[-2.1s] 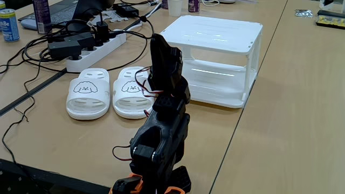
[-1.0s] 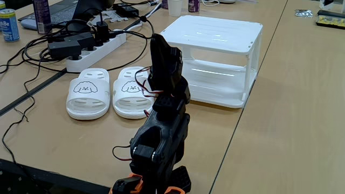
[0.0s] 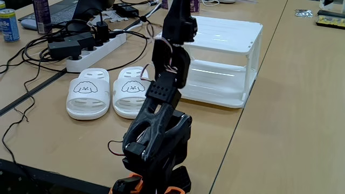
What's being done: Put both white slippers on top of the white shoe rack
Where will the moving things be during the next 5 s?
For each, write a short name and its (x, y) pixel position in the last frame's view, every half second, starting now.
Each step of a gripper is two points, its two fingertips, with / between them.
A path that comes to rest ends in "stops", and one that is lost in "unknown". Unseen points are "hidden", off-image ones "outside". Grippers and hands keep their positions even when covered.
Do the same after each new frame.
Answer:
white slipper with dog print: (88, 94) (88, 94) (88, 94) (88, 94) (88, 94) (88, 94) (88, 94) (88, 94) (88, 94) (88, 94) (87, 86)
gripper: outside outside outside (171, 66)/(170, 67) (118, 88)/(118, 89) (104, 81)/(104, 86) (84, 78)/(85, 83) (90, 92)/(91, 103) (89, 93)/(90, 107) (84, 88)/(84, 102) (83, 85)/(83, 90)

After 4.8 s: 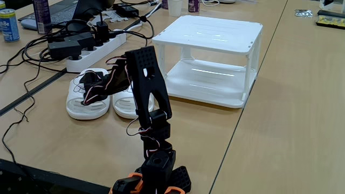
white slipper with dog print: (88, 94) (84, 73) (80, 51) (112, 23) (138, 3) (156, 4) (174, 6) (178, 12) (183, 17) (187, 23) (187, 23)
gripper: (81, 85)/(82, 99) (82, 80)/(82, 82) (78, 43)/(78, 44) (110, 14)/(110, 15) outside outside outside (171, 4)/(171, 5) (175, 5)/(175, 6) (176, 11)/(173, 20) (176, 12)/(174, 21)

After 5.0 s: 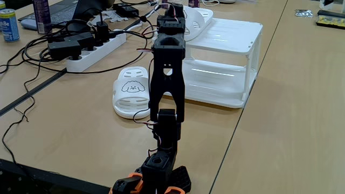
gripper: (176, 12)/(174, 21) (181, 16)/(179, 25) (190, 17)/(188, 27) (198, 18)/(195, 27) (186, 14)/(183, 23) (204, 17)/(201, 27) (205, 27)/(202, 37) (195, 27)/(192, 37) (193, 27)/(190, 36) (207, 25)/(204, 34) (179, 52)/(176, 62)

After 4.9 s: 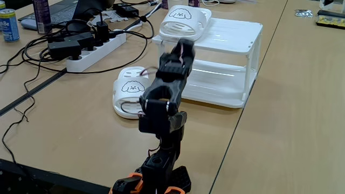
white slipper with dog print: (134, 93) (134, 93) (134, 93) (134, 93) (134, 93) (134, 91) (131, 82) (114, 67) (110, 42) (120, 12) hidden
gripper: (189, 44)/(186, 54) (147, 76)/(146, 86) (130, 81)/(129, 91) (136, 87)/(135, 101) (137, 84)/(135, 97) (135, 82)/(134, 95) (135, 77)/(135, 79) (109, 63)/(109, 65) (108, 37)/(108, 38) (122, 3)/(122, 4) outside

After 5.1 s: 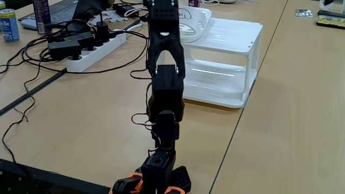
white slipper with dog print: hidden hidden hidden (241, 11) (241, 18) (231, 19) (226, 18) (226, 22) (227, 26) (227, 29) (227, 30)
gripper: outside outside outside outside (235, 9)/(235, 10) (224, 8)/(224, 9) (219, 7)/(219, 9) (220, 12)/(219, 14) (221, 14)/(218, 23) (235, 20)/(231, 29) (239, 20)/(235, 30)

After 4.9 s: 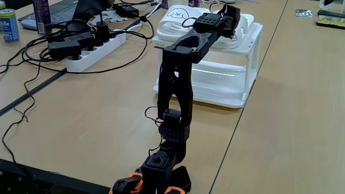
gripper: (239, 20)/(235, 30) (242, 21)/(238, 31) (240, 26)/(236, 36) (231, 19)/(227, 28) (207, 17)/(207, 18) (197, 25)/(197, 26) (184, 4)/(184, 4) (163, 21)/(163, 21) (158, 34)/(158, 33) stops

